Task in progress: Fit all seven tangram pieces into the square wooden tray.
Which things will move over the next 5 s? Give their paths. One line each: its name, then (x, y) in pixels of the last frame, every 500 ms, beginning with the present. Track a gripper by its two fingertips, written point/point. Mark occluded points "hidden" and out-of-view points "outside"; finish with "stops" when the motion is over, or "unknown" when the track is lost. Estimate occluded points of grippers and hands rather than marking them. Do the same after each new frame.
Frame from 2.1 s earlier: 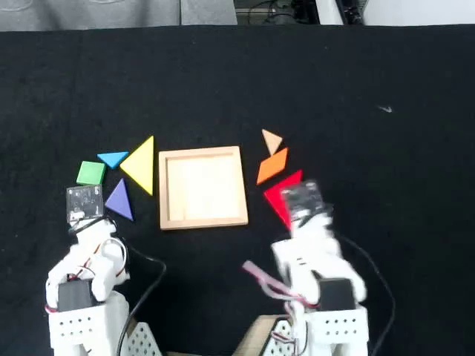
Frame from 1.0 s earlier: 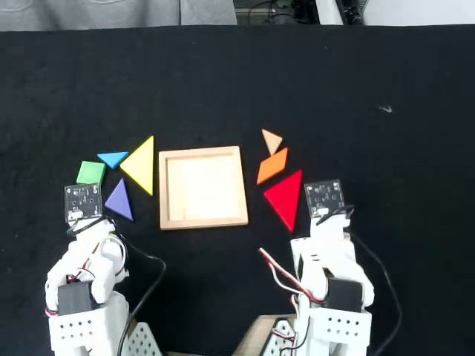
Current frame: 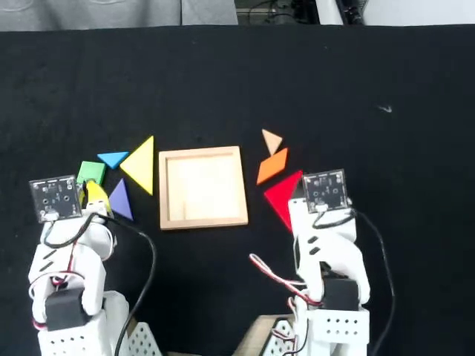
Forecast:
large red triangle: (285, 199) (285, 199) (285, 199) (285, 199) (285, 199) (284, 202) (284, 212) (285, 220) stops
left gripper: (80, 184)/(89, 180) (69, 176)/(101, 169) (82, 169)/(123, 165) (93, 174)/(139, 174) (96, 179)/(141, 175) stops
right gripper: (312, 183)/(320, 182) (319, 162)/(330, 160) (320, 153)/(334, 150) (308, 153)/(325, 147) (300, 171)/(315, 164) (296, 179)/(311, 171) (297, 197)/(309, 187) (295, 215)/(305, 201) (288, 228)/(290, 204) (285, 232)/(285, 202) (285, 233)/(283, 201)

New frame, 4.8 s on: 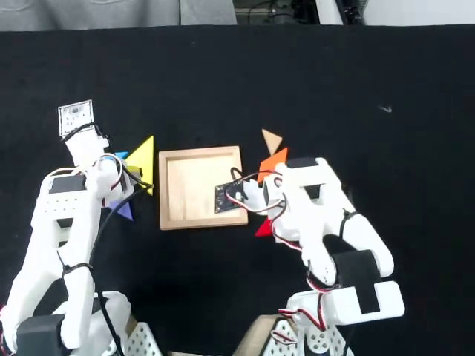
large red triangle: (285, 220) (285, 220) (285, 220) (284, 218) (274, 208) (241, 196) (211, 196) (203, 203) stops
left gripper: (95, 179)/(139, 173) (95, 179)/(139, 173) (95, 179)/(139, 173) (95, 179)/(139, 173) (85, 183)/(127, 174) (58, 203)/(96, 188) (42, 221)/(76, 203) stops
right gripper: (285, 233)/(284, 201) (285, 233)/(283, 200) (286, 232)/(281, 200) (285, 229)/(281, 197) (275, 220)/(271, 188) (241, 208)/(237, 177) (211, 208)/(208, 176) (203, 214)/(200, 183) (199, 216)/(197, 184) (197, 194)/(196, 169) (199, 183)/(198, 162)

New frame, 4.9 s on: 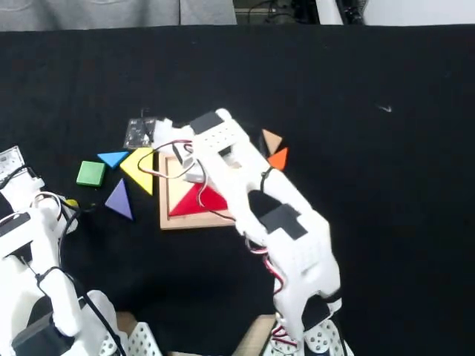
orange parallelogram: (272, 165) (272, 165) (272, 165) (272, 165) (272, 165) (276, 168) (285, 178) (287, 185) (286, 184) (282, 183) (260, 179)
right gripper: (198, 182)/(197, 162) (200, 185)/(199, 164) (226, 171)/(234, 153) (251, 161)/(265, 146) (259, 161)/(279, 150) (262, 169)/(284, 158) (272, 183)/(294, 170) (276, 187)/(298, 178) (273, 185)/(296, 179) (271, 184)/(292, 179) (250, 181)/(270, 175)

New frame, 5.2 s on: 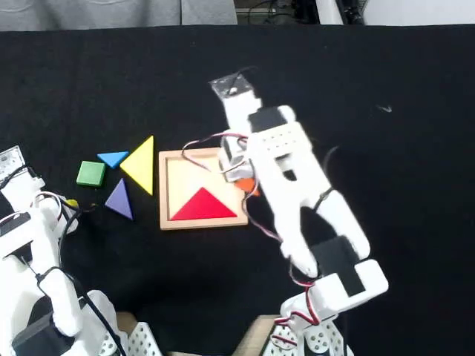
orange parallelogram: (247, 177) (229, 182) (225, 181) (226, 182) (230, 184) (225, 187) (222, 188) (220, 189) (221, 192) (226, 197) (228, 200)
right gripper: (237, 179)/(257, 171) (218, 183)/(238, 177) (214, 182)/(235, 177) (213, 182)/(236, 177) (214, 184)/(237, 179) (214, 183)/(235, 177) (207, 175)/(226, 167) (200, 172)/(218, 163) (201, 176)/(219, 167) (211, 179)/(228, 169) (215, 178)/(232, 170)

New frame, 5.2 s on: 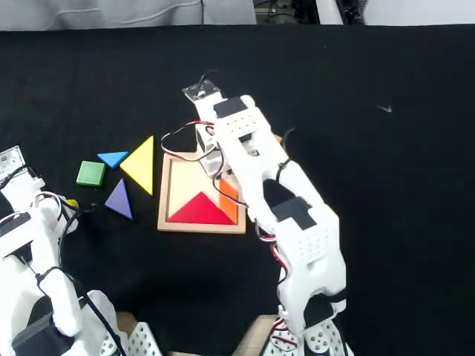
left gripper: (42, 221)/(76, 203) (44, 219)/(79, 202) (64, 200)/(102, 189) (99, 169)/(143, 166) (112, 163)/(156, 159) (110, 164)/(152, 159) (111, 166)/(154, 163) (112, 170)/(155, 167) (109, 172)/(152, 169) (104, 173)/(147, 169) (112, 168)/(151, 166)
right gripper: (216, 177)/(233, 169) (220, 170)/(238, 162) (241, 169)/(260, 162) (266, 176)/(287, 170) (265, 179)/(286, 174) stops

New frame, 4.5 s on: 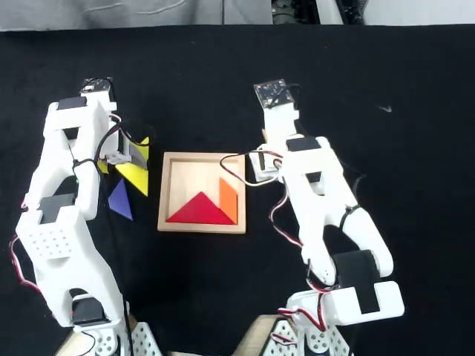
large yellow triangle: (136, 166) (142, 164) (147, 162) (158, 163) (168, 165) (165, 165) (162, 164) (165, 165) (179, 178) stops
left gripper: (104, 173)/(147, 169) (112, 168)/(151, 166) (120, 163)/(155, 164) (138, 163)/(171, 167) (153, 165)/(185, 171) (152, 165)/(179, 170) (153, 165)/(165, 167) (160, 164)/(171, 167) (174, 177)/(185, 180) (175, 179)/(186, 182) (175, 181)/(190, 186)
right gripper: (265, 180)/(286, 175) (265, 180)/(286, 175) (265, 180)/(286, 175) (265, 180)/(286, 175) (265, 180)/(286, 175) (265, 180)/(286, 175) (266, 180)/(287, 175) (269, 179)/(290, 174) (281, 177)/(304, 174) stops

